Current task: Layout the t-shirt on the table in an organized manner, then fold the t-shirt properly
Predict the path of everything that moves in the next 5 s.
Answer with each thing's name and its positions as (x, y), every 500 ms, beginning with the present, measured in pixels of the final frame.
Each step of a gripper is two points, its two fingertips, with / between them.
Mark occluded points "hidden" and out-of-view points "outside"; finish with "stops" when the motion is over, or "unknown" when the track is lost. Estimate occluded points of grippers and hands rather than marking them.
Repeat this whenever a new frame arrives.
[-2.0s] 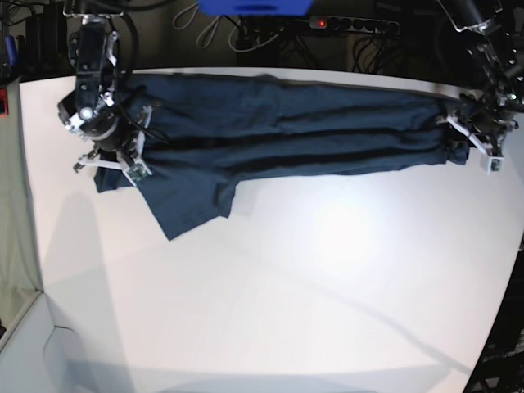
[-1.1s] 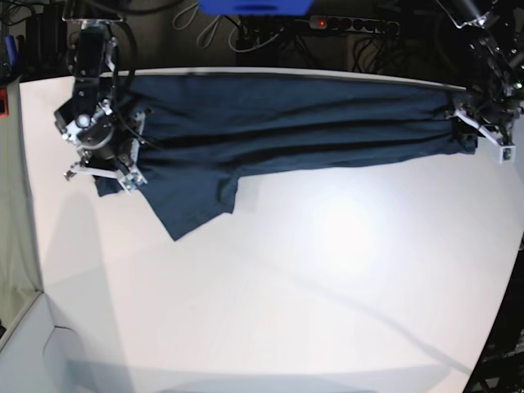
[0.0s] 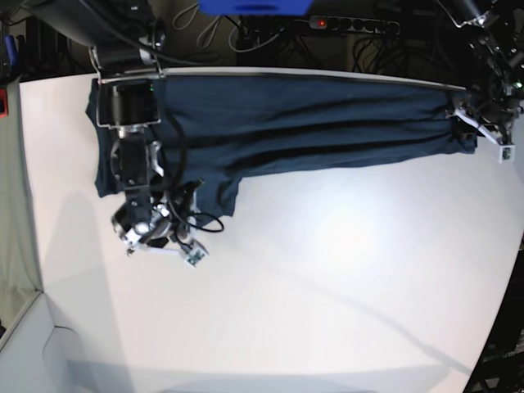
dark blue t-shirt: (252, 130) (252, 130) (252, 130) (252, 130) (252, 130) (252, 130) (252, 131) (256, 130) (261, 126) stops
robot's right gripper: (187, 214)/(173, 227) (188, 212)/(188, 213) (143, 216)/(142, 217) (149, 206)/(136, 217) (155, 211)/(134, 225) (164, 210)/(158, 213) (150, 212)/(149, 213) (126, 214)/(125, 215) (123, 150)/(122, 151) (102, 125)/(101, 126) (105, 115)/(102, 117)

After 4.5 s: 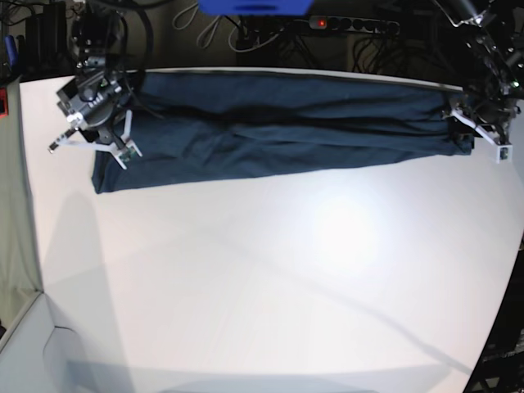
dark blue t-shirt: (264, 124) (261, 124) (257, 125) (256, 127) (254, 129) (254, 130) (254, 131) (257, 133) (240, 137) (225, 141) (220, 143)
robot's left gripper: (471, 135)/(451, 136) (473, 132)/(447, 133) (473, 132)/(442, 132) (474, 135)/(442, 135) (482, 125)/(451, 129) (473, 117)/(444, 123) (459, 128)/(450, 131) (449, 134)/(446, 135) (386, 163)/(381, 163) (301, 162)/(296, 160) (258, 171)/(253, 168)
robot's right gripper: (102, 125)/(101, 126) (105, 115)/(102, 117) (125, 128)/(106, 139) (159, 135)/(141, 147) (167, 138)/(150, 149) (168, 138)/(151, 150) (168, 139)/(151, 150) (168, 139)/(151, 150) (171, 143)/(154, 154) (174, 145)/(157, 156) (175, 145)/(158, 156)

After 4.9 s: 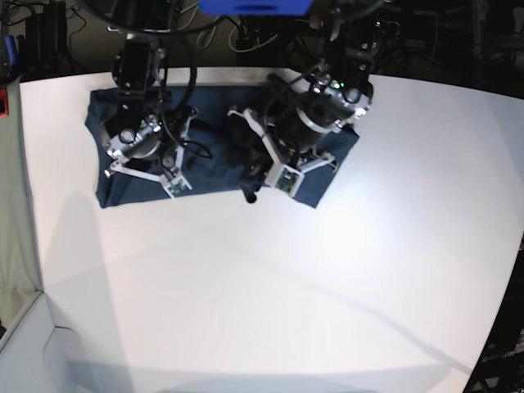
dark blue t-shirt: (219, 143) (222, 142) (225, 142) (225, 144) (222, 145) (220, 146) (220, 146) (227, 150) (235, 153) (238, 154) (240, 154)
robot's left gripper: (255, 173)/(250, 171) (289, 172)/(284, 170) (315, 188)/(310, 187) (291, 190)/(285, 188) (257, 173)/(252, 170) (271, 200)/(224, 176) (350, 204)/(300, 191) (356, 167)/(325, 161) (382, 162)/(351, 159) (383, 162)/(352, 159) (383, 172)/(351, 170)
robot's right gripper: (175, 145)/(158, 156) (175, 145)/(158, 156) (175, 148)/(158, 159) (176, 149)/(158, 160) (176, 150)/(159, 162) (176, 151)/(159, 162) (175, 154)/(158, 165) (172, 155)/(155, 166) (166, 167)/(149, 178) (144, 171)/(125, 182) (133, 167)/(114, 176)

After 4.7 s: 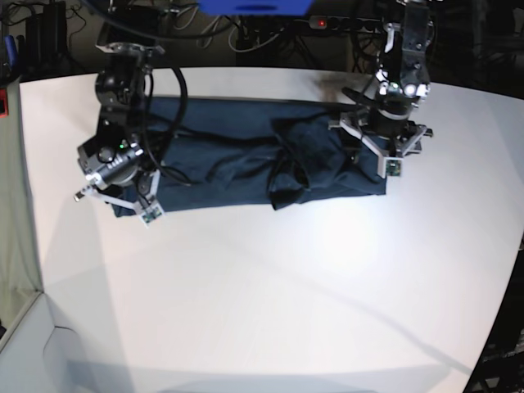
dark blue t-shirt: (239, 154) (240, 153) (242, 153) (242, 153) (242, 153) (243, 154) (244, 156) (245, 158) (250, 161) (256, 165) (251, 158)
robot's left gripper: (383, 162)/(352, 159) (384, 178)/(351, 176) (420, 179)/(386, 180) (444, 159)/(413, 163) (437, 149)/(407, 153) (434, 140)/(405, 144) (417, 163)/(387, 165) (374, 162)/(370, 162) stops
robot's right gripper: (143, 170)/(124, 181) (124, 165)/(104, 173) (130, 169)/(100, 179) (151, 165)/(122, 174) (143, 159)/(115, 167) (150, 154)/(123, 162) (155, 157)/(128, 165) (157, 158)/(129, 165) (169, 158)/(142, 165) (183, 171)/(179, 172) (153, 188)/(149, 189)

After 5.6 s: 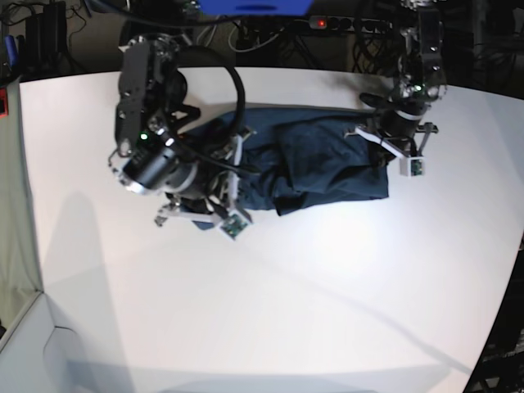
dark blue t-shirt: (282, 160) (307, 159) (316, 158) (318, 158) (323, 159) (333, 159) (339, 158) (344, 155) (348, 152) (348, 151) (344, 146)
robot's left gripper: (374, 160)/(372, 161) (374, 160)/(372, 160) (373, 155)/(371, 155) (390, 162)/(379, 163) (426, 146)/(418, 150) (403, 144)/(394, 147) (396, 140)/(388, 142) (396, 133)/(387, 135) (395, 126)/(386, 128) (399, 119)/(389, 121) (402, 117)/(380, 121)
robot's right gripper: (237, 192)/(233, 195) (331, 157)/(329, 161) (343, 177)/(341, 181) (339, 177)/(337, 182) (345, 191)/(343, 195) (362, 180)/(360, 185) (393, 170)/(391, 174) (399, 153)/(391, 175) (363, 168)/(348, 200) (354, 148)/(339, 172) (357, 70)/(351, 99)

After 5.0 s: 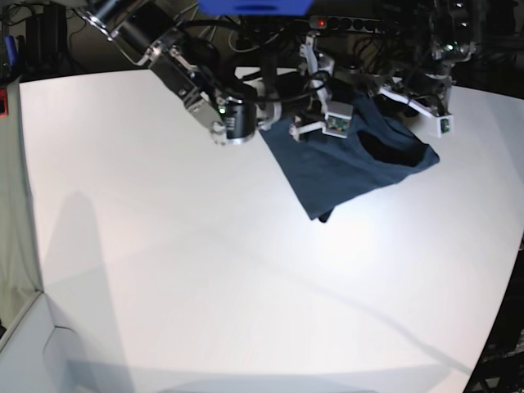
dark blue t-shirt: (344, 146) (348, 148) (351, 148) (351, 148) (351, 145) (354, 143) (357, 140) (359, 140) (364, 140) stops
robot's left gripper: (402, 117)/(380, 121) (408, 115)/(385, 116) (416, 94)/(392, 91) (386, 110)/(363, 103) (380, 127)/(358, 124) (413, 112)/(390, 105) (414, 117)/(390, 110) (412, 115)/(390, 110) (429, 119)/(406, 112) (458, 141)/(427, 140) (445, 117)/(404, 127)
robot's right gripper: (357, 70)/(351, 99) (342, 107)/(334, 140) (306, 168)/(288, 188) (300, 163)/(283, 179) (296, 163)/(279, 178) (292, 170)/(276, 186) (340, 137)/(325, 154) (324, 150)/(308, 164) (303, 174)/(286, 189) (295, 171)/(279, 186) (286, 166)/(270, 184)

